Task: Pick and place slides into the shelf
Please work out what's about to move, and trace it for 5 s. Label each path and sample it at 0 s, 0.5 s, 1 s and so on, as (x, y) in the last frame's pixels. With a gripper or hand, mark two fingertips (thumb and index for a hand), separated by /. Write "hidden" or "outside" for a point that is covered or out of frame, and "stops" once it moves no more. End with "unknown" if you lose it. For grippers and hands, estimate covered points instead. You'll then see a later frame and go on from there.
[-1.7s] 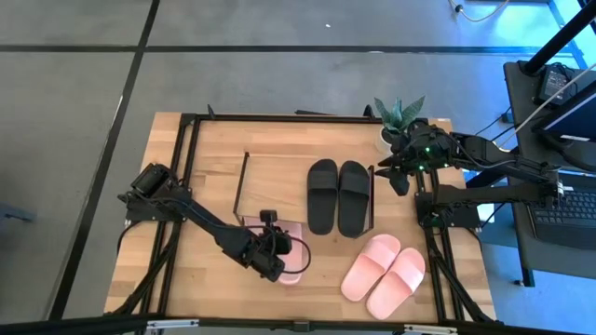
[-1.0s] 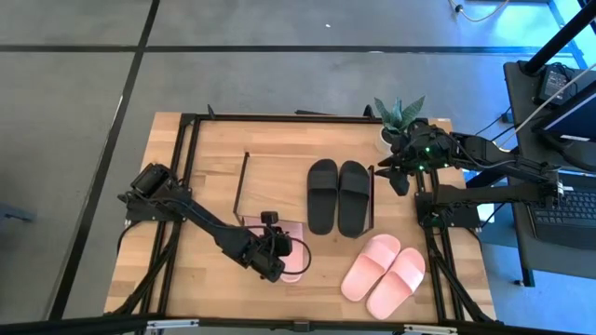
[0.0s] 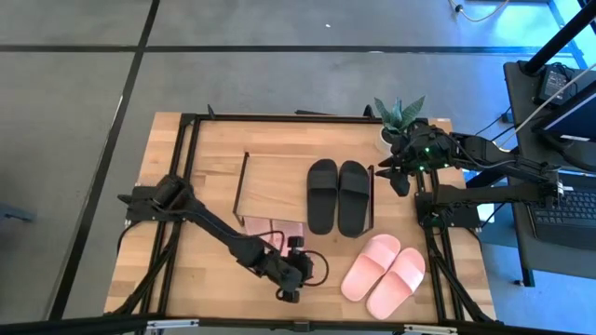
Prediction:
pink slide: (288, 245) (287, 243) (286, 241) (285, 240) (284, 238) (283, 235) (282, 232) (282, 228) stops
human hand: outside outside outside outside outside outside outside outside (19, 200)/(26, 214) (101, 86)/(111, 99) (224, 16)/(222, 26)
robot's left gripper: (313, 266)/(313, 277) (309, 267)/(310, 277) (302, 263)/(303, 273) (299, 263)/(301, 272) (292, 259)/(296, 268) (291, 260)/(295, 269) (299, 255)/(304, 263) (306, 239)/(310, 248) (312, 266)/(314, 275) (308, 237)/(313, 246) (302, 237)/(307, 245)

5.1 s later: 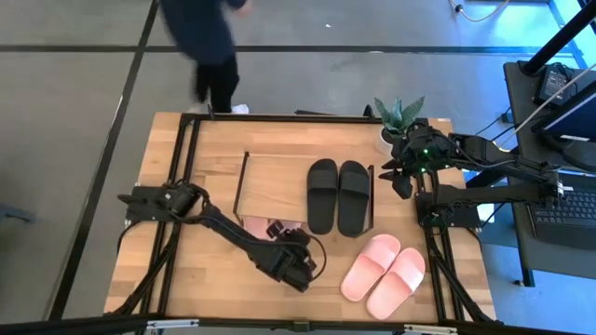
robot's left gripper: (300, 234)/(306, 241) (296, 226)/(303, 233) (292, 238)/(297, 246) (279, 263)/(281, 273) (272, 266)/(273, 275) (271, 267)/(272, 277) (273, 264)/(274, 274) (273, 263)/(274, 270) (275, 264)/(275, 264) (278, 259)/(278, 259) (280, 258)/(280, 258)

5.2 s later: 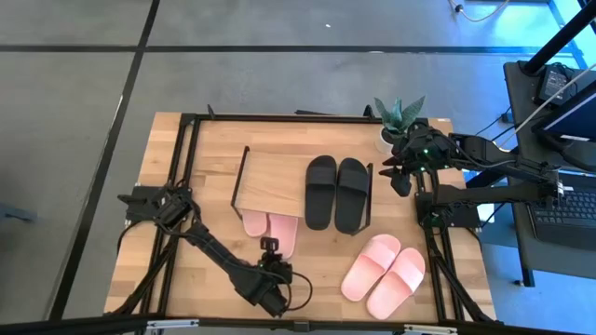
pink slide: (283, 223) (283, 216) (283, 209) stops
robot's left gripper: (282, 256)/(282, 256) (284, 246)/(284, 246) (286, 238)/(286, 238) (285, 236)/(285, 236) (277, 232)/(277, 232) (277, 233)/(277, 236) (283, 235)/(284, 246) (281, 241)/(283, 254) (285, 261)/(284, 275) (290, 258)/(292, 272) (288, 250)/(291, 263)

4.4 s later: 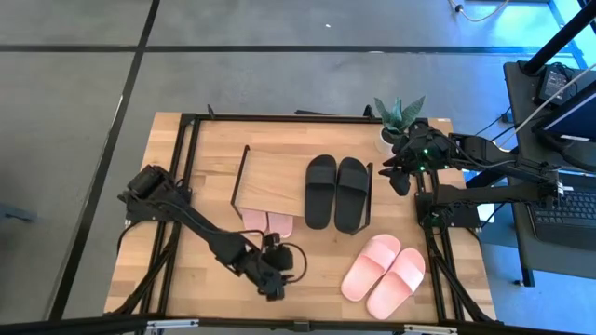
robot's left gripper: (292, 262)/(294, 276) (288, 250)/(292, 262) (282, 242)/(286, 254) (279, 238)/(283, 249) (281, 255)/(283, 268) (273, 247)/(273, 263) (254, 209)/(253, 225) (235, 200)/(231, 213) (229, 197)/(225, 210) stops
robot's right gripper: (379, 173)/(383, 165) (379, 172)/(383, 164) (379, 172)/(383, 164) (379, 172)/(383, 164) (379, 172)/(383, 164) (379, 172)/(382, 164) (379, 180)/(382, 173) (389, 171)/(395, 163) (378, 219)/(382, 212) (384, 277)/(386, 274) (371, 277)/(384, 262)

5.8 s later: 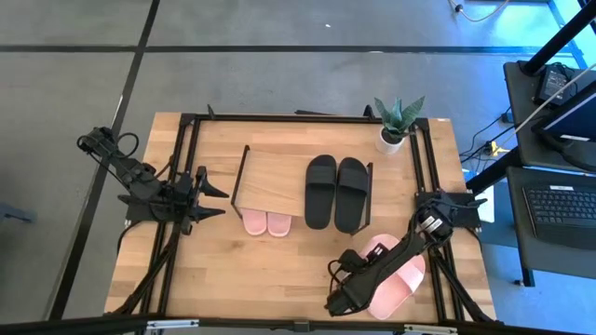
robot's right gripper: (369, 269)/(377, 261) (371, 267)/(375, 261) (375, 266)/(377, 262) (375, 264)/(376, 264) (374, 268)/(378, 261) (372, 269)/(379, 259) (372, 268)/(379, 258) (372, 269)/(379, 259) (375, 267)/(381, 257) (380, 264)/(386, 254) (380, 264)/(386, 254)

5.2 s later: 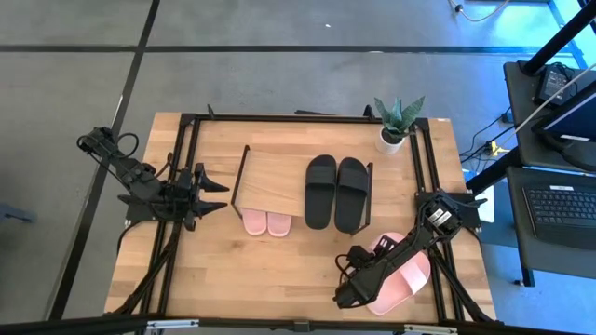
pink slide: (376, 264) (370, 270) (363, 276) (350, 274) (333, 266) (315, 258) (307, 253) stops
robot's right gripper: (380, 264)/(386, 254) (383, 260)/(384, 257) (379, 269)/(380, 268) (361, 289)/(362, 288) (317, 263)/(317, 262) (310, 248)/(310, 247) (307, 243)/(308, 239) (307, 257)/(308, 246) (308, 262)/(311, 249) (308, 296)/(315, 285) (301, 302)/(305, 288)

